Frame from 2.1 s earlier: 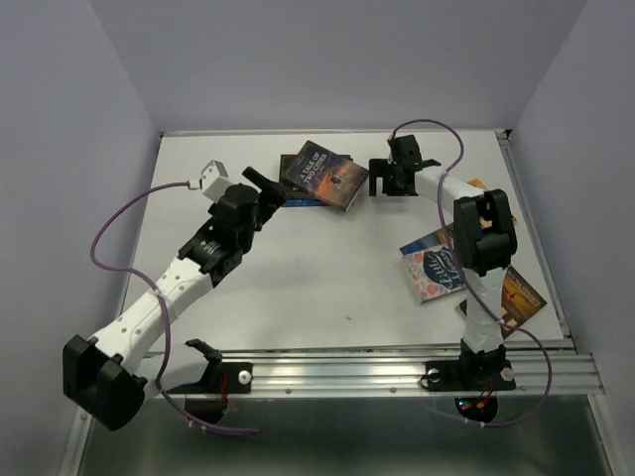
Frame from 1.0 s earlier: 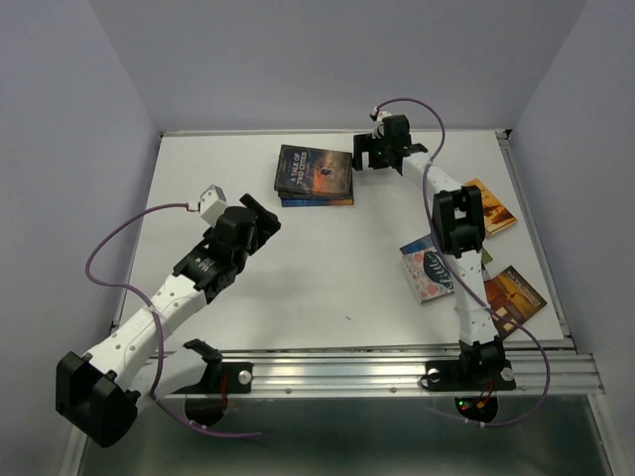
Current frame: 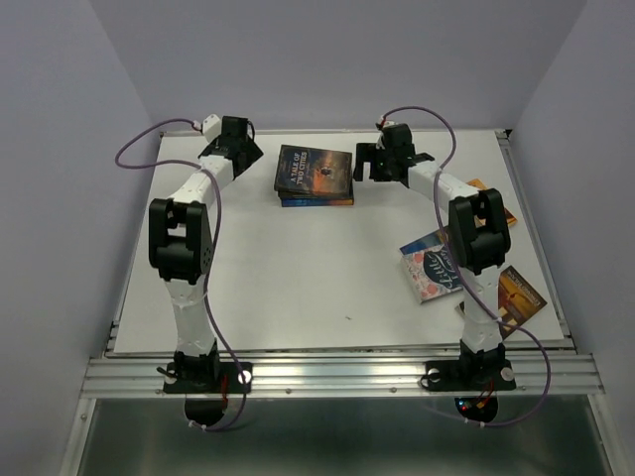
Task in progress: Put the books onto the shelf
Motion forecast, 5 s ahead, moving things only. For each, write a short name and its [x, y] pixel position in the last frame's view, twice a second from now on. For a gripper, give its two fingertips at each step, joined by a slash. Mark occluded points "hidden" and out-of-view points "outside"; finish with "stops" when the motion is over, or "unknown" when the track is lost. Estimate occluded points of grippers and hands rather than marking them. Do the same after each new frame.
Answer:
floral Little Women book: [444, 270] [444, 270] [444, 270] [444, 270] [444, 270] [434, 272] [409, 277] [404, 278] [402, 278] [400, 278] [397, 277]
blue-green Animal Farm book: [446, 255] [446, 255] [446, 255] [446, 255] [446, 255] [437, 257] [416, 263] [410, 264] [407, 264] [404, 264] [402, 265]
robot's left gripper: [228, 176]/[251, 158] [247, 194]/[272, 180] [248, 208]/[273, 194] [219, 190]/[246, 169] [265, 257]/[293, 245] [301, 253]/[327, 249] [338, 285]/[361, 286] [361, 290]/[383, 292] [365, 286]/[387, 286] [364, 291]/[382, 286] [363, 284]/[380, 277]
robot's right gripper: [356, 175]/[384, 175] [359, 182]/[387, 182] [360, 189]/[389, 188] [410, 196]/[442, 204] [455, 235]/[483, 252] [441, 242]/[464, 262] [426, 249]/[445, 272] [421, 249]/[438, 274] [420, 250]/[437, 275] [416, 250]/[431, 273] [417, 254]/[430, 274]

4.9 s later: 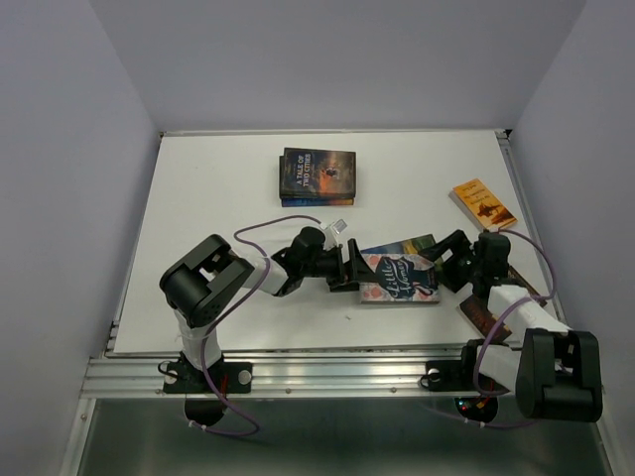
floral Little Women book: [399, 278] [389, 277] [380, 274] [369, 269] [359, 263] [350, 253] [351, 231] [352, 208] [349, 188] [330, 178] [320, 162]
blue-green Animal Farm book: [402, 265] [401, 268] [400, 270] [396, 269] [392, 268] [389, 268] stops
robot's left gripper: [363, 285]/[380, 278] [374, 273]/[384, 269] [366, 266]/[378, 264] [338, 239]/[354, 240] [333, 244]/[349, 247] [333, 243]/[349, 246] [332, 236]/[348, 239] [287, 202]/[318, 202] [229, 197]/[264, 188] [240, 203]/[274, 196] [248, 213]/[281, 206]
robot's right gripper: [417, 253]/[430, 274] [404, 266]/[414, 284] [401, 265]/[419, 287] [401, 239]/[421, 249] [377, 242]/[388, 227] [362, 262]/[353, 245] [352, 253]/[350, 250] [347, 214]/[349, 209] [351, 173]/[354, 167] [332, 177]/[334, 170] [323, 176]/[325, 171]

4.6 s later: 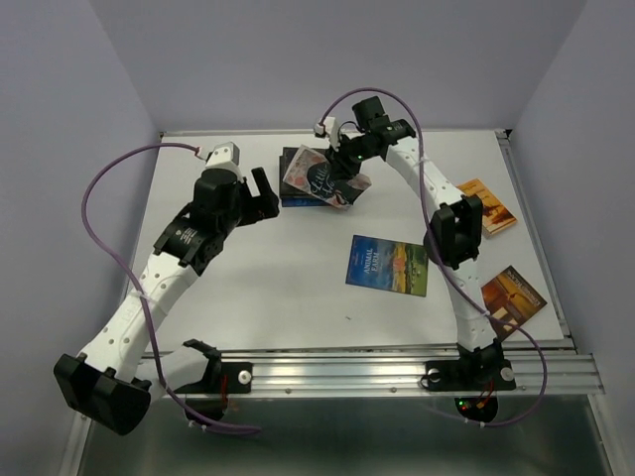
floral Little Women book: [326, 177] [319, 159] [315, 146] [325, 153] [325, 158] [325, 158] [325, 158] [319, 162] [314, 165] stops
robot's left gripper: [242, 205]/[276, 198] [248, 213]/[280, 206] [247, 210]/[278, 203] [251, 211]/[281, 203] [252, 198]/[281, 186] [241, 172]/[270, 158] [235, 169]/[263, 154] [236, 165]/[262, 152] [240, 161]/[266, 148] [248, 142]/[273, 132] [270, 150]/[286, 145]
robot's right gripper: [330, 177]/[332, 171] [320, 172]/[322, 167] [318, 145]/[322, 143] [324, 152]/[333, 151] [329, 149]/[351, 144] [318, 153]/[346, 144] [321, 149]/[348, 142] [304, 154]/[325, 142] [303, 156]/[324, 142] [297, 175]/[320, 153] [315, 179]/[339, 158]

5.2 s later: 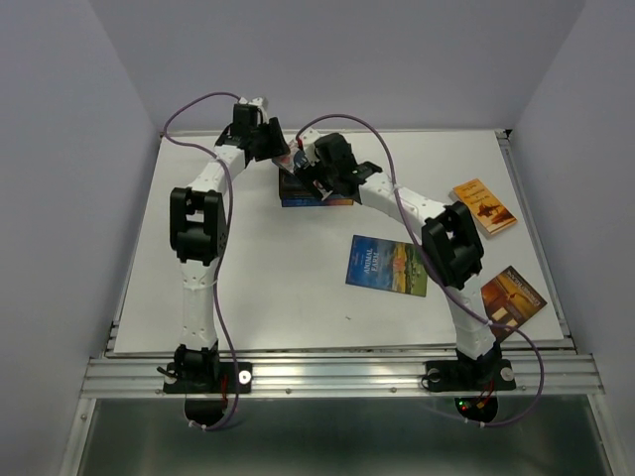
blue-green Animal Farm book: [388, 265] [388, 265] [388, 265] [388, 265] [388, 265] [388, 265] [388, 265] [388, 265] [384, 265] [377, 265] [371, 264]
robot's left gripper: [274, 155]/[288, 151] [274, 155]/[280, 153] [271, 160]/[277, 158] [271, 165]/[276, 164] [279, 167]/[284, 166] [276, 170]/[287, 168] [255, 161]/[284, 153] [301, 248]/[330, 246] [370, 303]/[396, 308] [347, 267]/[374, 261] [343, 260]/[368, 251]
robot's right gripper: [317, 186]/[340, 164] [315, 189]/[338, 167] [315, 200]/[337, 178] [330, 184]/[355, 164] [342, 177]/[367, 159] [346, 183]/[375, 167] [410, 201]/[442, 210] [395, 229]/[423, 235] [390, 239]/[417, 246] [383, 261]/[407, 268] [386, 272]/[397, 276]

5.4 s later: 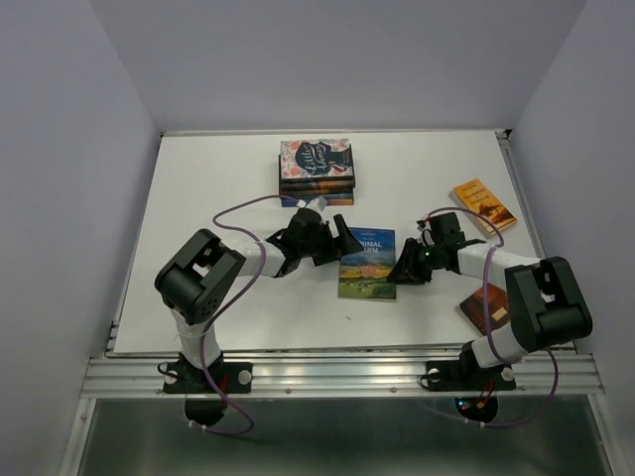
blue-green Animal Farm book: [368, 264] [375, 261] [365, 260] [361, 262] [359, 266] [357, 269] [345, 237] [302, 126] [307, 134] [325, 158] [328, 162]
robot's left gripper: [343, 257]/[364, 248] [355, 249]/[373, 245] [359, 290]/[372, 289] [346, 281]/[359, 280] [342, 277]/[355, 277] [340, 279]/[344, 279] [339, 258]/[341, 258] [307, 137]/[310, 136] [315, 135]/[316, 133] [335, 161]/[338, 154] [323, 187]/[335, 158]
robot's right gripper: [385, 277]/[391, 280] [383, 280]/[389, 283] [378, 275]/[384, 279] [375, 272]/[381, 276] [375, 270]/[382, 275] [373, 270]/[381, 274] [374, 261]/[388, 267] [403, 206]/[432, 215] [405, 215]/[435, 224] [406, 220]/[436, 230] [397, 228]/[426, 237]

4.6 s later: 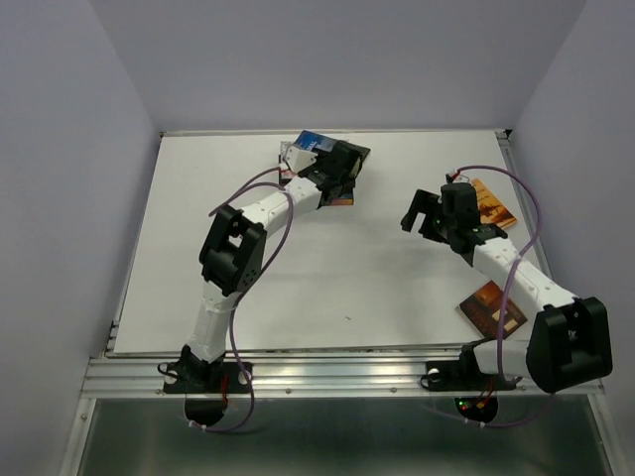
brown sunset cover book: [503, 304] [503, 304] [503, 304] [503, 304] [503, 304] [503, 304] [503, 304] [492, 298] [473, 286] [453, 275] [393, 259]
robot's left gripper: [334, 171]/[338, 159] [317, 190]/[331, 161] [264, 196]/[287, 172] [247, 199]/[272, 177] [255, 209]/[282, 189] [264, 205]/[291, 188] [290, 194]/[316, 182] [297, 186]/[323, 174] [297, 187]/[323, 175] [294, 193]/[320, 182] [289, 205]/[314, 193]
robot's right gripper: [405, 221]/[435, 230] [393, 224]/[423, 232] [375, 178]/[403, 182] [363, 161]/[390, 162] [355, 157]/[380, 157] [384, 169]/[412, 177] [503, 244]/[521, 275] [520, 283]/[528, 317] [509, 270]/[518, 303] [465, 255]/[475, 284] [385, 246]/[402, 268]

